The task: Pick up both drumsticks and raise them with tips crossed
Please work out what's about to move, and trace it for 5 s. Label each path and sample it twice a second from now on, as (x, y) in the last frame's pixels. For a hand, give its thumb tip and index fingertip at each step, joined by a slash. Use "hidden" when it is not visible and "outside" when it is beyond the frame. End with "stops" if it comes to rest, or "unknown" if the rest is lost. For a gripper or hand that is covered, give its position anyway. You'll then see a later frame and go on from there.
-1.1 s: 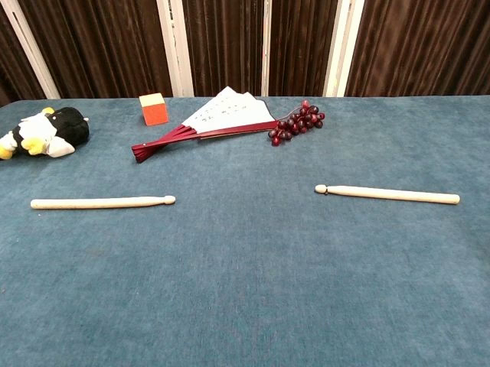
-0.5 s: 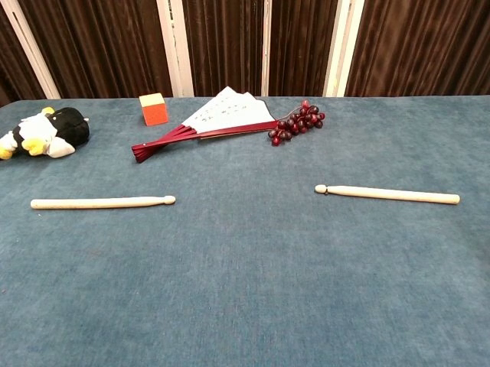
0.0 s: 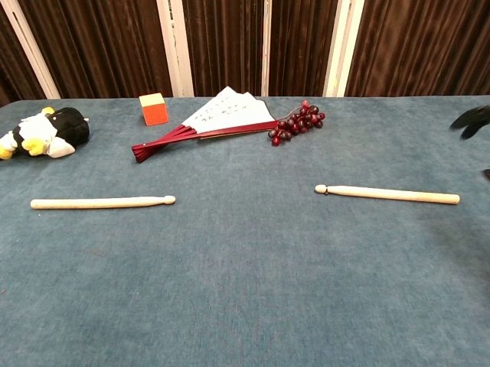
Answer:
wooden drumstick with dark neck mark: (387, 194) (387, 194) (387, 194) (387, 195) (385, 189) (386, 159) (394, 143) (398, 142) (399, 142) (395, 139) (375, 115)
plain wooden drumstick: (103, 203) (103, 203) (103, 203) (103, 203) (103, 203) (103, 203) (103, 203) (103, 203) (101, 202) (104, 191) (156, 133)
left robot hand: outside outside outside outside outside outside (14, 180)/(40, 141) (69, 196)/(84, 177) (83, 211)/(93, 195) (97, 206)/(100, 189) (144, 152)/(148, 133)
right robot hand: (483, 172)/(451, 128) (413, 200)/(396, 178) (408, 197)/(399, 184) (414, 202)/(406, 191) (412, 198)/(407, 187) (414, 172)/(410, 159) (424, 157)/(420, 145) (427, 156)/(424, 144) (428, 156)/(425, 144) (424, 154)/(421, 142) (406, 132)/(403, 119)

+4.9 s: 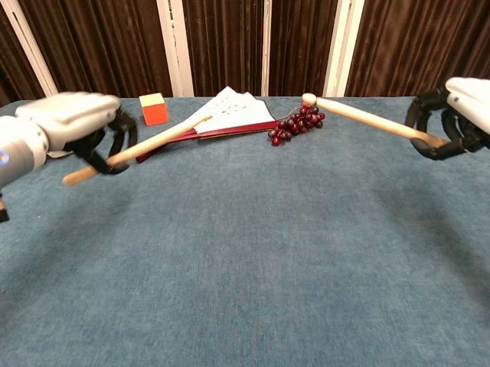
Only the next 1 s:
wooden drumstick with dark neck mark: (382, 124) (347, 80) (347, 67)
plain wooden drumstick: (138, 149) (230, 70) (264, 64)
left robot hand: (128, 166)/(131, 148) (211, 96)/(215, 73) (242, 90)/(246, 66)
right robot hand: (412, 140)/(409, 127) (384, 102)/(382, 86) (383, 90)/(381, 74)

